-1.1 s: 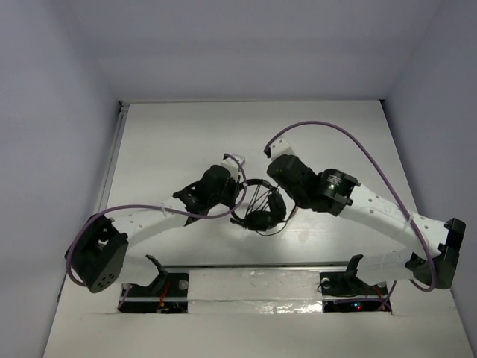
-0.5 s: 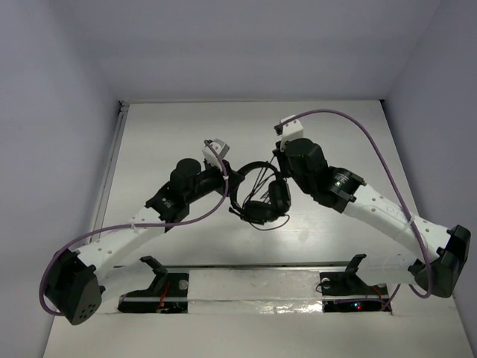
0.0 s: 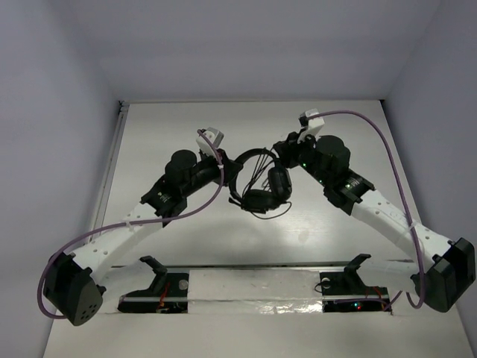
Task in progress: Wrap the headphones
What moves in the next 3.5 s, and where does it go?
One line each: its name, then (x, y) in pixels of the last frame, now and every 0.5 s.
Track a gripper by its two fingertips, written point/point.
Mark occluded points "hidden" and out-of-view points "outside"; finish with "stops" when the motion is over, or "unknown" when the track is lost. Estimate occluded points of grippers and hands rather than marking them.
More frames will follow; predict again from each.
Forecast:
black wired headphones: (260, 181) (265, 152) (263, 141) (260, 133) (266, 141) stops
robot's left gripper: (240, 163)/(243, 165) (245, 134)/(248, 135) (233, 127)/(237, 127) (229, 133)/(232, 133) (236, 139)/(239, 138) (240, 145)/(243, 145) (234, 144)/(251, 141) (202, 136)/(229, 126)
robot's right gripper: (275, 143)/(276, 143) (257, 149)/(264, 146) (255, 164)/(255, 164) (257, 177)/(257, 177) (260, 186)/(262, 187) (277, 174)/(287, 176) (288, 174)/(298, 176) (320, 157)/(320, 157)

